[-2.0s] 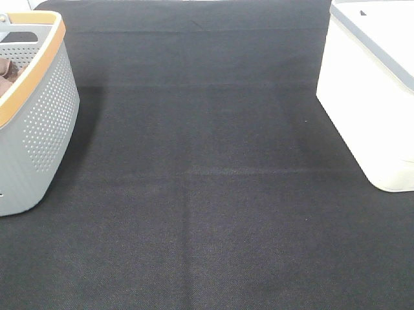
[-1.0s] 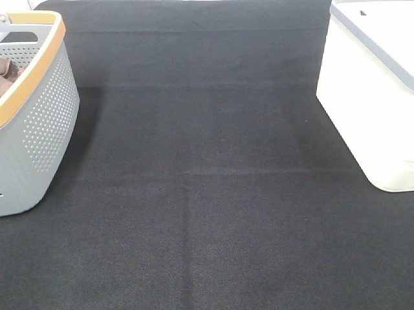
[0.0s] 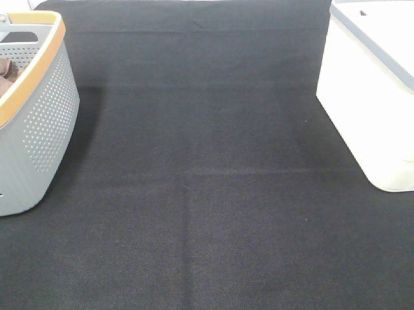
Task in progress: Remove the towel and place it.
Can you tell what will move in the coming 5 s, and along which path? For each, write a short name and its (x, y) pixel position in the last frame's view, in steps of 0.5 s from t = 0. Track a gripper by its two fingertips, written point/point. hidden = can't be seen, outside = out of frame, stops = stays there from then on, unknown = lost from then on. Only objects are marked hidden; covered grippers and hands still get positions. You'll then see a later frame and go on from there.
left gripper: outside outside outside outside outside outside outside outside (10, 87)/(0, 87) (6, 91)/(0, 91) (1, 92)/(0, 92)

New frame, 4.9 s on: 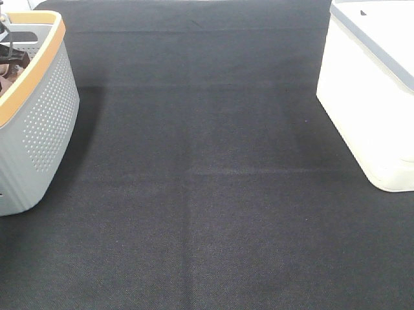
brown towel: (4, 87) (4, 79) (9, 65) (13, 48) (29, 31) (88, 40) (192, 70) (221, 80) (225, 83) stops
right gripper: outside outside outside outside outside (351, 128)/(386, 97) (274, 113)/(309, 72) (229, 116)/(240, 85) (190, 133)/(178, 105) (162, 127)/(155, 93) (160, 142)/(156, 111)

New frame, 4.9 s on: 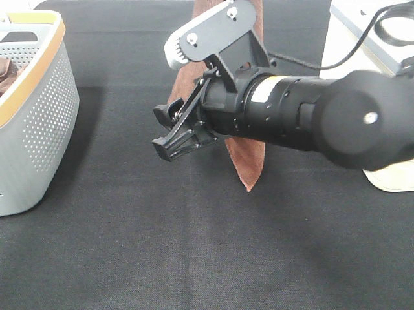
brown towel: (225, 84) (230, 84) (234, 83) (237, 81) (235, 83) (239, 87) (228, 88) (216, 90) (199, 96) (175, 106) (169, 110)
right gripper: (158, 143)/(155, 112) (170, 137)/(164, 104) (183, 132)/(176, 98) (193, 132)/(190, 97) (201, 121)/(204, 94) (208, 113)/(210, 96) (212, 111)/(214, 99) (217, 110)/(218, 101) (206, 119)/(206, 112) (183, 136)/(181, 130) (206, 123)/(205, 118)

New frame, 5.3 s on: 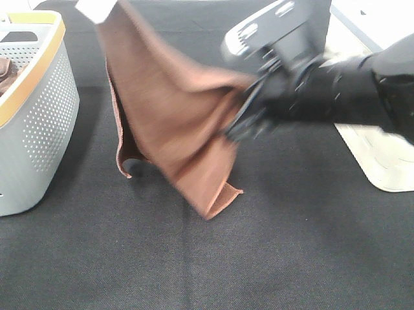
brown towel: (171, 110) (184, 104) (168, 103) (150, 103) (157, 139) (181, 77) (201, 50) (204, 53) (201, 88) (203, 122) (208, 150)
left gripper: outside outside outside outside outside outside outside (120, 32)/(116, 32) (111, 65)/(106, 65) (107, 119)/(102, 119) (111, 181)/(102, 180)
right gripper: (237, 105)/(237, 99) (267, 105)/(268, 99) (216, 87)/(217, 81) (159, 68)/(160, 62) (209, 123)/(210, 118) (235, 22)/(237, 18) outside (250, 30)/(253, 28) (266, 80)/(270, 80) (285, 138)/(290, 138) (300, 184)/(308, 183)

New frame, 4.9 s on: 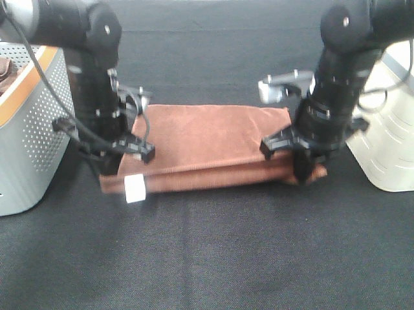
brown towel: (208, 147) (208, 165) (214, 172) (214, 178) (209, 187) (210, 188) (217, 183) (212, 185) stops
left gripper: (111, 178)/(105, 178) (112, 205)/(81, 192) (112, 179)/(74, 166) (98, 173)/(58, 155) (72, 197)/(28, 173) (80, 178)/(36, 158) (114, 92)/(67, 77) (130, 138)/(86, 122) outside outside outside
right gripper: (300, 181)/(305, 181) (295, 204)/(327, 194) (301, 217)/(347, 204) (308, 203)/(361, 190) (318, 172)/(374, 160) (322, 187)/(379, 174) (321, 185)/(378, 172) (321, 183)/(377, 171) (358, 191)/(397, 183) (387, 197)/(413, 192) outside

